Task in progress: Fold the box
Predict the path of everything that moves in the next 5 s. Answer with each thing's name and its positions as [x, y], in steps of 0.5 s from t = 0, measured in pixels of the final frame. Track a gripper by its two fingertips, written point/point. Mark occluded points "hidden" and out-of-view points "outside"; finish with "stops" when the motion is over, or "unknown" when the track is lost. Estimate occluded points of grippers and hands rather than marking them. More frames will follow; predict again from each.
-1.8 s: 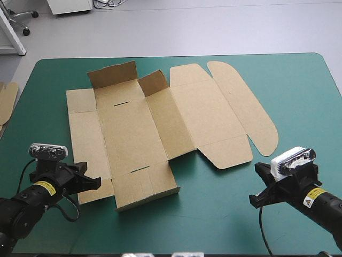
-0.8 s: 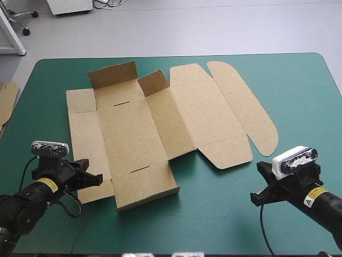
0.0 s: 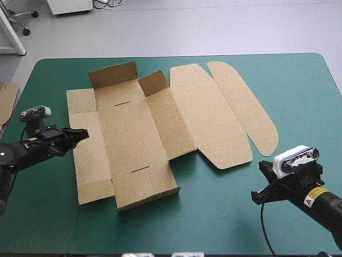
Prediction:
brown cardboard box: [165, 128] [165, 128] [165, 128] [165, 128] [165, 128] [165, 128] [165, 128] [166, 128] [166, 128] [179, 136] [190, 145]
left gripper: [87, 131]/[88, 136] [72, 132]/[75, 141] [70, 140]/[72, 153] [74, 151]/[71, 156] [80, 152]/[75, 160] [86, 151]/[80, 162] [92, 147]/[85, 159] [95, 148]/[90, 156] [97, 149]/[95, 152] [106, 134]/[103, 137] [114, 119]/[112, 121]
right gripper: [260, 165]/[262, 162] [260, 165]/[262, 162] [260, 165]/[262, 162] [260, 166]/[262, 163] [260, 167]/[262, 163] [261, 168]/[263, 164] [262, 167]/[265, 164] [262, 166]/[265, 163] [262, 165]/[265, 162] [257, 163]/[259, 160] [252, 162]/[254, 158]

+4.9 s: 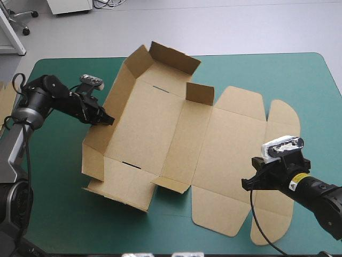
brown cardboard box: [191, 143] [181, 157] [172, 161] [171, 167] [173, 176] [173, 179] stops
left gripper: [113, 120]/[111, 123] [119, 111]/[118, 110] [120, 99]/[119, 97] [126, 104]/[124, 102] [134, 117]/[133, 115] [136, 126]/[136, 124] [136, 128]/[136, 126] [139, 130]/[138, 127] [139, 130]/[138, 127] [139, 131]/[138, 128] [139, 132]/[139, 130]
right gripper: [252, 162]/[254, 158] [248, 162]/[250, 158] [246, 159]/[248, 155] [245, 155]/[247, 152] [245, 151]/[247, 148] [245, 147]/[247, 143] [243, 130]/[245, 126] [231, 99]/[232, 96] [226, 92]/[228, 89] [222, 86]/[224, 83] [221, 85]/[223, 82]

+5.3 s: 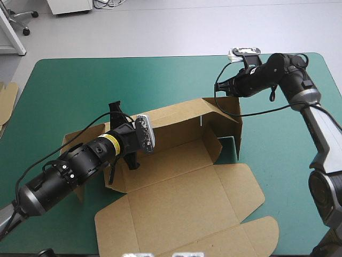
right gripper: [226, 94]/[227, 90] [230, 98]/[231, 95] [227, 107]/[228, 104] [222, 120]/[222, 117] [218, 128]/[219, 127] [215, 135]/[217, 136] [209, 141]/[219, 133] [203, 141]/[215, 131] [196, 140]/[210, 130] [190, 137]/[204, 129] [189, 132]/[202, 125]

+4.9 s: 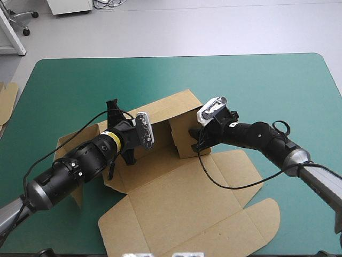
brown cardboard box: [171, 177] [171, 176] [171, 176] [170, 176] [170, 176] [169, 176] [169, 176] [169, 176] [169, 176] [173, 175] [187, 171]
left gripper: [137, 128]/[137, 126] [138, 128]/[137, 126] [138, 128]/[137, 125] [139, 133]/[137, 125] [140, 143]/[135, 123] [146, 151]/[140, 131] [148, 156]/[142, 136] [119, 133]/[115, 122] [90, 110]/[88, 107] [70, 94]/[70, 98] [70, 95]/[70, 98]
right gripper: [189, 132]/[203, 125] [192, 131]/[201, 126] [194, 130]/[200, 127] [196, 130]/[199, 127] [196, 130]/[198, 128] [195, 130]/[198, 128] [195, 131]/[197, 128] [195, 131]/[197, 128] [195, 131]/[198, 128] [201, 128]/[204, 126] [221, 121]/[224, 120]

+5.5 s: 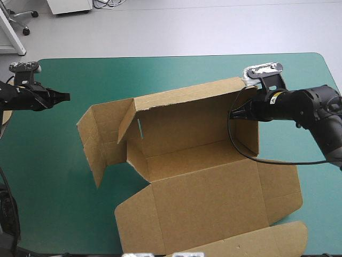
brown cardboard box: [199, 168] [201, 175] [203, 182] [199, 178] [199, 176] [199, 176] [199, 176] [199, 176] [199, 172] [196, 159] [181, 135]
left gripper: [69, 95]/[69, 99] [70, 95]/[70, 99] [71, 95]/[71, 99] [71, 95]/[71, 99] [71, 95]/[71, 99] [71, 95]/[71, 99] [71, 95]/[71, 99] [71, 95]/[71, 99] [71, 95]/[71, 99] [72, 96]/[72, 99] [80, 99]/[80, 102]
right gripper: [238, 115]/[242, 114] [233, 116]/[237, 115] [229, 118]/[232, 116] [221, 117]/[231, 115] [222, 116]/[236, 113] [224, 120]/[238, 116] [223, 126]/[236, 122] [222, 132]/[234, 128] [225, 128]/[233, 125] [235, 113]/[238, 111] [241, 90]/[245, 89]

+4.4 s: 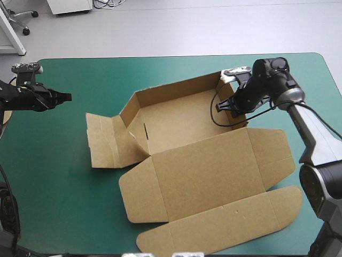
brown cardboard box: [199, 163] [184, 139] [178, 130] [174, 129] [181, 135] [186, 138] [189, 139] [190, 140] [189, 143] [186, 145] [180, 147]
left gripper: [71, 95]/[71, 99] [79, 98]/[79, 102] [86, 96]/[86, 99] [95, 97]/[95, 100] [116, 98]/[116, 101] [126, 95]/[126, 98] [130, 92]/[130, 95] [132, 88]/[132, 92] [134, 84]/[131, 92] [135, 86]/[132, 93] [132, 91]/[127, 97]
right gripper: [234, 116]/[237, 115] [240, 94]/[244, 93] [241, 85]/[245, 84] [234, 86]/[238, 85] [228, 93]/[231, 92] [227, 97]/[230, 96] [227, 97]/[231, 96] [227, 98]/[230, 97] [224, 100]/[227, 99] [220, 102]/[223, 101] [214, 102]/[217, 101]

